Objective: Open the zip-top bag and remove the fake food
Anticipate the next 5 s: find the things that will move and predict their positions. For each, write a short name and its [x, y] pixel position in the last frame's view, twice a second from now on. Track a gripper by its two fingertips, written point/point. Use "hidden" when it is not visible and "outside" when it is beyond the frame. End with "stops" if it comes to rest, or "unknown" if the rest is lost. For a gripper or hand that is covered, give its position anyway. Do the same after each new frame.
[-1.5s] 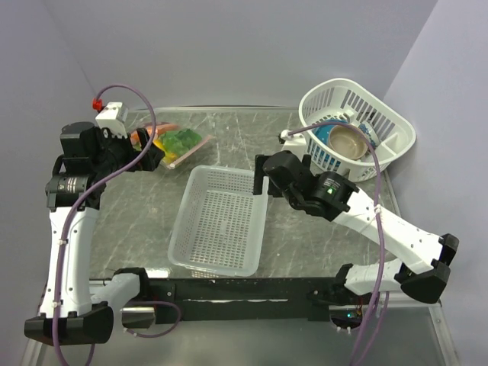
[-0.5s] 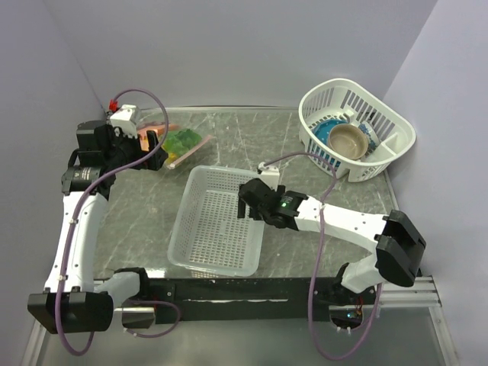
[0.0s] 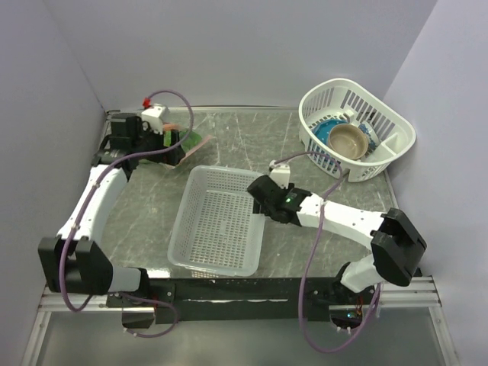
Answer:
zip-top bag of fake food: [168, 143] [168, 143] [168, 143] [169, 151] [163, 155] [158, 165] [164, 159] [164, 160] [159, 158] stops
translucent perforated plastic tray: [220, 220] [231, 216] [243, 212] stops
robot's left gripper: [162, 147]/[184, 154] [162, 157]/[185, 165] [175, 162]/[175, 162] [160, 156]/[176, 163] [151, 180]/[169, 197] [150, 174]/[165, 195] [162, 158]/[162, 158] [166, 165]/[166, 165] [146, 169]/[146, 169] [149, 173]/[149, 173] [149, 172]/[149, 172]
robot's right gripper: [260, 205]/[281, 206] [292, 188]/[311, 193] [282, 184]/[303, 187] [276, 185]/[298, 186] [273, 187]/[296, 188] [269, 185]/[293, 185] [268, 185]/[291, 185] [242, 175]/[266, 172] [188, 137]/[208, 139] [182, 137]/[196, 144] [187, 137]/[203, 146]

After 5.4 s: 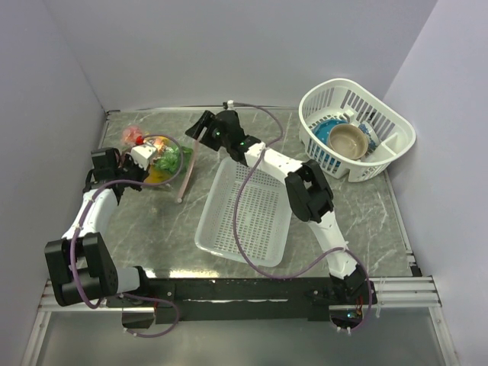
zip-top bag of fake food: [158, 158] [157, 157] [156, 156] [217, 132] [172, 171] [159, 192] [161, 205] [163, 218] [174, 233] [179, 239] [181, 237]
translucent perforated plastic tray: [246, 210] [246, 210] [246, 210] [247, 211] [248, 215] [248, 216] [248, 216] [250, 216] [262, 212] [267, 210] [270, 209]
robot's left gripper: [149, 174]/[149, 174] [149, 174]/[149, 174] [143, 169]/[151, 175] [144, 155]/[163, 178] [153, 136]/[168, 160] [152, 168]/[165, 189] [133, 150]/[147, 168] [151, 150]/[156, 162] [191, 166]/[191, 181] [210, 181]/[207, 192] [218, 188]/[214, 198]
robot's right gripper: [186, 133]/[200, 141] [184, 136]/[195, 143] [188, 142]/[188, 142] [203, 97]/[203, 97] [172, 146]/[172, 146] [163, 150]/[163, 150] [155, 164]/[155, 164] [178, 235]/[178, 235] [212, 249]/[214, 247] [216, 247]/[216, 246] [218, 245]/[218, 245]

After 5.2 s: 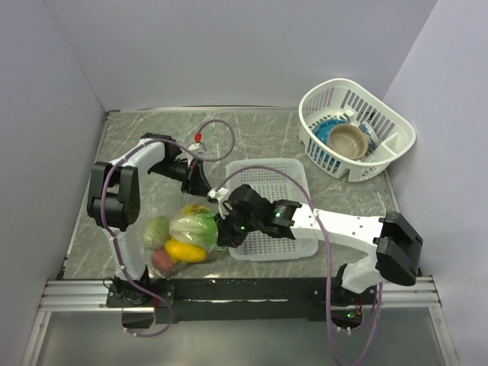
zip-top bag of fake food: [181, 236] [181, 215] [182, 197] [184, 209] [186, 209] [185, 212] [186, 213] [188, 212] [203, 202] [208, 200] [207, 201]
robot's left gripper: [215, 196]/[215, 196] [191, 165]/[191, 165] [184, 174]/[184, 174] [184, 178]/[184, 178] [185, 182]/[185, 182] [185, 182]/[185, 182] [185, 173]/[187, 186] [187, 159]/[188, 176] [188, 154]/[187, 175] [183, 154]/[183, 175] [184, 161]/[185, 183]
robot's right gripper: [218, 243]/[218, 243] [212, 224]/[225, 211] [206, 184]/[221, 165] [189, 178]/[195, 169] [184, 173]/[187, 166] [189, 179]/[193, 174] [188, 178]/[188, 178] [189, 176]/[189, 176] [191, 165]/[191, 165] [188, 169]/[188, 169] [185, 169]/[185, 169]

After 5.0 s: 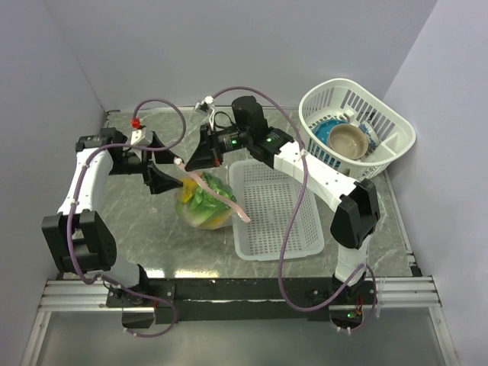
zip-top bag of fake food: [207, 201] [205, 201] [201, 201] [198, 202] [201, 202] [201, 201] [201, 200] [201, 201] [198, 205] [199, 207] [200, 202]
robot's left gripper: [183, 161]/[184, 182] [182, 154]/[183, 177] [179, 153]/[181, 175] [181, 167]/[181, 167] [181, 167]/[181, 167] [182, 168]/[182, 168] [182, 168]/[182, 168] [182, 168]/[182, 168] [182, 170]/[182, 170] [178, 153]/[180, 175] [175, 128]/[178, 152]
robot's right gripper: [185, 169]/[185, 169] [185, 170]/[185, 170] [184, 172]/[184, 172] [184, 171]/[184, 168] [180, 166]/[184, 159] [177, 160]/[179, 157] [177, 158]/[178, 157] [178, 160]/[179, 159] [192, 169]/[193, 168] [189, 166]/[190, 165] [185, 163]/[186, 163]

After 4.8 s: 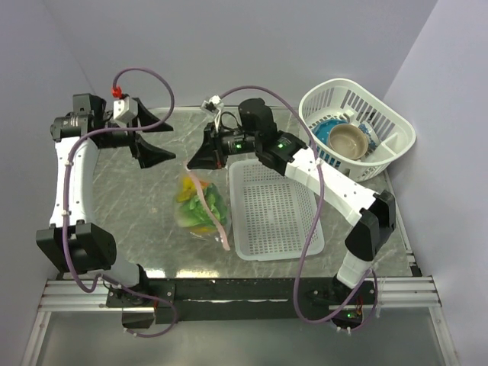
zip-top bag of fake food: [201, 206] [197, 196] [200, 192] [200, 190] [201, 191] [201, 189] [198, 183] [192, 170] [180, 167] [174, 178] [177, 188]
robot's left gripper: [173, 129]/[176, 154] [178, 126]/[180, 149] [185, 134]/[186, 156] [192, 148]/[191, 167] [191, 149]/[191, 159] [191, 153]/[191, 153] [188, 149]/[188, 149] [179, 128]/[179, 128] [170, 128]/[170, 128] [164, 153]/[164, 154] [167, 163]/[167, 163]
robot's right gripper: [187, 166]/[188, 165] [181, 156]/[181, 155] [184, 152]/[185, 151] [189, 147]/[190, 146] [188, 148]/[189, 147] [190, 148]/[190, 147] [193, 151]/[194, 150] [211, 173]/[211, 173] [210, 200]/[210, 199] [206, 186]/[216, 178] [206, 181]/[212, 176]

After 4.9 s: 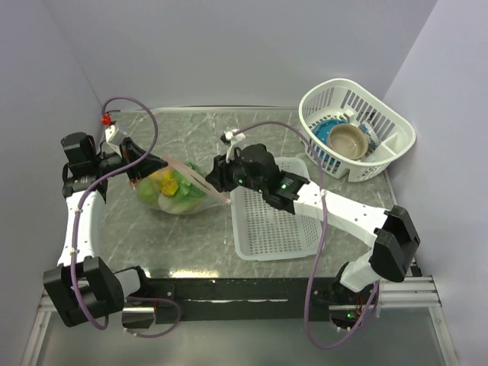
zip-top bag of fake food: [177, 188] [176, 196] [169, 219] [166, 231] [164, 231] [163, 228] [158, 193] [155, 179] [154, 176] [157, 179] [158, 180]
robot's left gripper: [167, 162]/[167, 163] [165, 158]/[170, 174] [134, 125]/[147, 139] [140, 172]/[149, 182] [128, 194]/[142, 202] [142, 207]/[142, 207] [135, 175]/[135, 175] [133, 178]/[133, 178] [123, 182]/[123, 182] [127, 186]/[127, 186] [129, 188]/[129, 188]
robot's right gripper: [205, 178]/[212, 174] [196, 192]/[201, 189] [190, 216]/[197, 212] [219, 235]/[224, 231] [192, 244]/[197, 239] [168, 245]/[173, 240] [173, 198]/[181, 192] [201, 218]/[212, 210] [211, 189]/[224, 183] [192, 133]/[205, 129] [194, 152]/[205, 147]

